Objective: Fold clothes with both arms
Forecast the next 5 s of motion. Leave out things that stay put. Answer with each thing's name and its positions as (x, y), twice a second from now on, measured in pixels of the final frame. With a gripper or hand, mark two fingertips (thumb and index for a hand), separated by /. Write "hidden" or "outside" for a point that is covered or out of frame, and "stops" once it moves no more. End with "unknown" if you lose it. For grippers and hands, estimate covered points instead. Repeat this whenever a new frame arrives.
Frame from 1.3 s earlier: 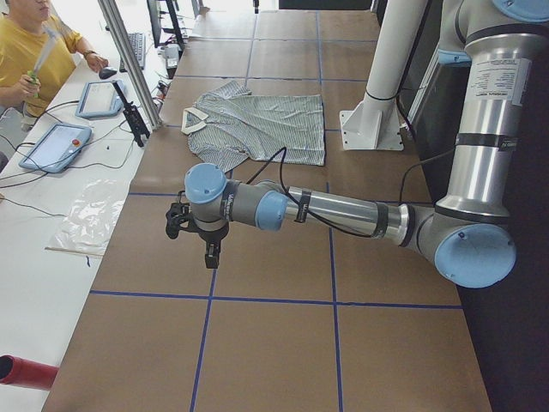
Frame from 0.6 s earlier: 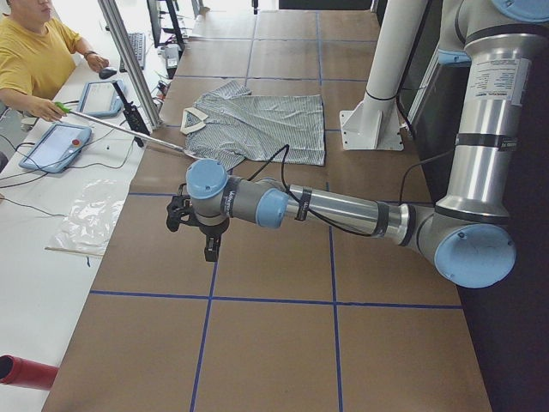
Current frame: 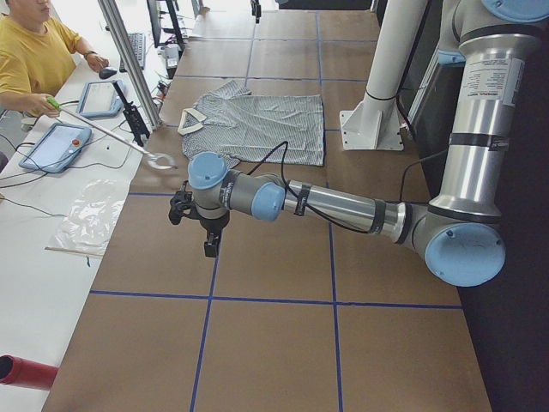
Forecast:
reacher stick with green handle: (112, 136) (102, 143) (93, 151) (85, 158) stops
hand on the left: (54, 101)/(59, 112) (69, 87)/(75, 95) (83, 73)/(90, 79) (97, 62)/(105, 66) (102, 71)/(111, 70) (105, 77)/(114, 72) stops
robot's left gripper: (214, 253)/(221, 226) (215, 249)/(222, 222) (216, 238)/(224, 211) (216, 232)/(225, 205) (214, 231)/(224, 205) (214, 231)/(224, 205) (214, 231)/(224, 205) (214, 231)/(224, 205) (215, 231)/(224, 204) (215, 231)/(224, 205) (220, 221)/(230, 196)
robot's right gripper: (259, 25)/(255, 17) (257, 28)/(255, 21) (252, 37)/(252, 30) (239, 64)/(242, 57) (225, 77)/(232, 71) (226, 82)/(232, 76) (229, 83)/(232, 79) (230, 82)/(231, 82) (229, 93)/(229, 93) (220, 106)/(220, 106) (211, 108)/(213, 107)

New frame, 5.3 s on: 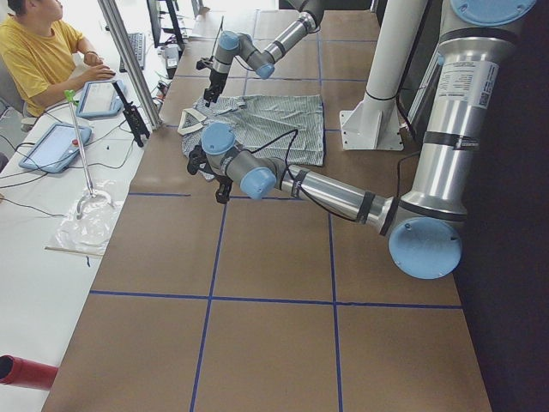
hand on the left: (106, 77)/(115, 73) (106, 77)/(115, 73) (106, 77)/(115, 73) (106, 77)/(115, 73) (106, 77)/(115, 73) (106, 77)/(115, 73) (105, 77)/(115, 73) (105, 77)/(114, 72) (105, 76)/(114, 72) (100, 76)/(108, 71) (96, 76)/(102, 71)
hand on the right: (92, 62)/(100, 64) (100, 47)/(106, 43) (111, 37)/(117, 30) (129, 38)/(138, 35) (132, 38)/(141, 36) (131, 38)/(141, 36) (130, 38)/(139, 36) (129, 39)/(137, 37) (127, 39)/(135, 38) (125, 41)/(132, 39) (123, 42)/(130, 41)
robot's left gripper: (227, 198)/(235, 174) (225, 167)/(230, 147) (207, 177)/(211, 160) (206, 183)/(209, 170) (208, 177)/(209, 172) (207, 148)/(207, 148) (204, 139)/(204, 139) (210, 137)/(210, 134) (239, 123)/(240, 107) (250, 123)/(251, 106) (250, 128)/(250, 110)
robot's right gripper: (208, 106)/(215, 102) (215, 89)/(224, 86) (225, 77)/(233, 75) (227, 77)/(234, 76) (227, 78)/(235, 76) (227, 78)/(235, 76) (227, 78)/(235, 76) (228, 79)/(235, 77) (253, 80)/(261, 78) (291, 93)/(300, 88) (311, 99)/(319, 93)

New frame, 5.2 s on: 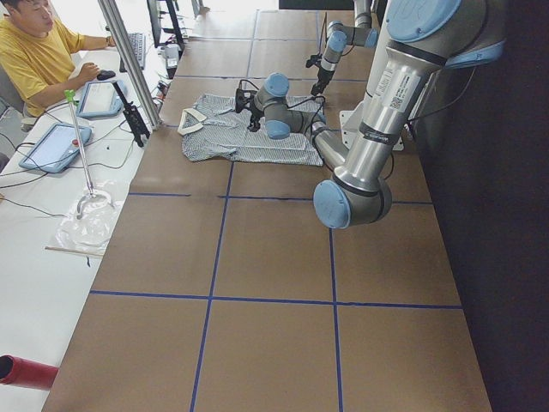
hand on the left: (94, 76)/(100, 70) (94, 76)/(101, 70) (95, 75)/(102, 70) (95, 74)/(102, 69) (96, 74)/(103, 69) (95, 74)/(101, 68) (93, 73)/(100, 68) (93, 73)/(99, 67) (95, 67)/(101, 62) (98, 58)/(103, 51) (102, 49)/(106, 41)
hand on the right: (122, 43)/(129, 41) (122, 43)/(129, 41) (122, 43)/(129, 41) (122, 43)/(129, 42) (122, 44)/(129, 42) (122, 43)/(129, 41) (122, 42)/(130, 41) (129, 36)/(138, 35) (131, 31)/(140, 30) (118, 34)/(126, 32) (106, 37)/(112, 34)
robot's left gripper: (250, 128)/(250, 111) (249, 130)/(250, 113) (250, 131)/(250, 114) (264, 133)/(262, 116) (304, 153)/(300, 140) (317, 165)/(312, 153) (322, 169)/(318, 158) (322, 162)/(321, 161) (336, 148)/(335, 147) (326, 138)/(325, 138) (264, 141)/(264, 140)
robot's right gripper: (313, 100)/(321, 93) (317, 101)/(321, 97) (319, 99)/(319, 99) (317, 95)/(317, 95) (317, 94)/(318, 94) (317, 94)/(317, 94) (317, 94)/(318, 94) (317, 94)/(318, 94) (325, 90)/(325, 90) (315, 85)/(315, 85) (269, 88)/(269, 88)

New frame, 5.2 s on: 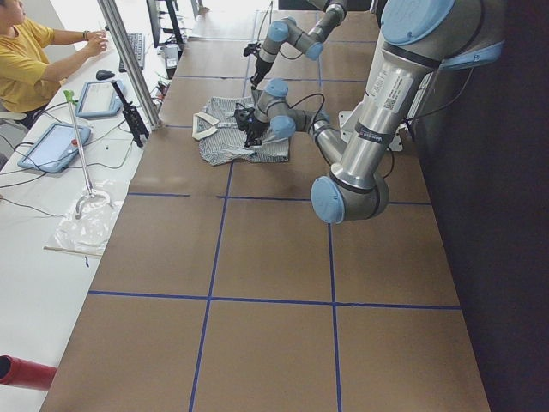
striped polo shirt: (242, 131) (239, 130) (235, 129) (234, 129) (234, 129) (234, 129) (234, 129) (234, 129) (234, 129) (234, 129) (252, 123)
hand on the left: (103, 45)/(106, 38) (104, 47)/(107, 40) (105, 48)/(109, 42) (106, 49)/(109, 43) (106, 50)/(110, 44) (106, 51)/(111, 45) (105, 49)/(110, 44) (101, 45)/(105, 39) (92, 46)/(96, 40) (71, 68)/(78, 63) (62, 76)/(68, 74)
hand on the right: (101, 39)/(107, 35) (100, 40)/(106, 37) (100, 41)/(106, 39) (100, 35)/(106, 32) (101, 27)/(106, 21) (105, 20)/(110, 12) (127, 19)/(136, 11) outside outside (63, 67)/(69, 68) (55, 66)/(61, 69)
robot's left gripper: (247, 146)/(246, 145) (214, 145)/(214, 144) (207, 153)/(207, 153) (206, 160)/(206, 159) (205, 160)/(205, 156) (207, 159)/(206, 150) (211, 154)/(209, 145) stops
robot's right gripper: (253, 89)/(253, 89) (221, 88)/(221, 88) (214, 93)/(214, 93) (213, 96)/(213, 95) (213, 98)/(217, 95) (216, 91)/(221, 88) (234, 86)/(240, 83) (252, 93)/(259, 90) (256, 95)/(263, 92) (261, 97)/(265, 95) (276, 93)/(276, 93)

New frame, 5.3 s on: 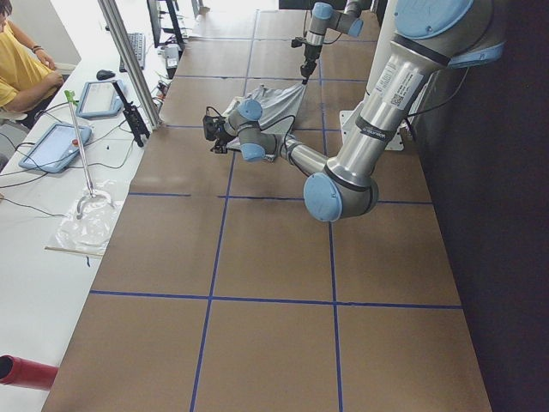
striped polo shirt: (266, 118) (291, 114) (293, 115) (290, 116) (289, 117) (289, 117) (289, 117) (288, 118) (280, 127) (268, 132) (256, 137)
hand on the left: (58, 79)/(63, 78) (47, 69)/(53, 71) (50, 69)/(55, 73) stops
robot's left gripper: (213, 151)/(212, 141) (223, 143)/(221, 133) (247, 139)/(245, 128) (273, 150)/(270, 138) (288, 152)/(284, 141) (289, 154)/(285, 144) (287, 156)/(284, 148) (280, 153)/(280, 152) (246, 154)/(246, 154) (207, 150)/(207, 149) (194, 150)/(194, 148)
robot's right gripper: (304, 86)/(304, 86) (335, 86)/(335, 86) (311, 81)/(318, 79) (287, 77)/(296, 75) (281, 78)/(290, 77) (281, 78)/(290, 77) (281, 79)/(290, 77) (281, 79)/(290, 78) (281, 80)/(290, 79) (280, 81)/(290, 79) (276, 90)/(286, 88)

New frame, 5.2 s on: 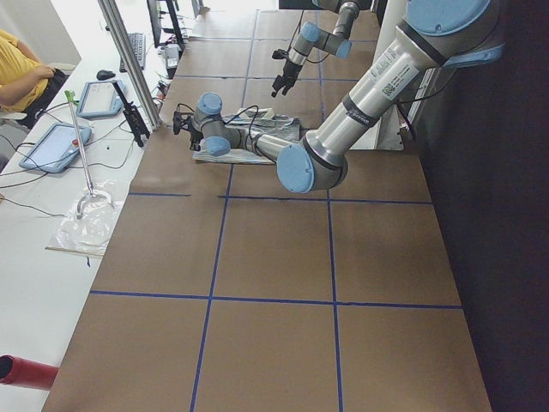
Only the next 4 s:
hand on the left: (51, 71)/(57, 76) (52, 73)/(58, 77) (53, 75)/(59, 79) (56, 80)/(61, 84) (59, 84)/(63, 88) (56, 87)/(61, 92) (53, 90)/(58, 96) (45, 91)/(51, 95) (35, 92)/(42, 93)
robot's right gripper: (274, 97)/(283, 95) (280, 117)/(287, 110) (294, 124)/(296, 113) (295, 125)/(296, 113) (293, 112)/(294, 101) (292, 108)/(292, 97) (283, 116)/(287, 106) (285, 120)/(293, 112) (287, 121)/(296, 114)

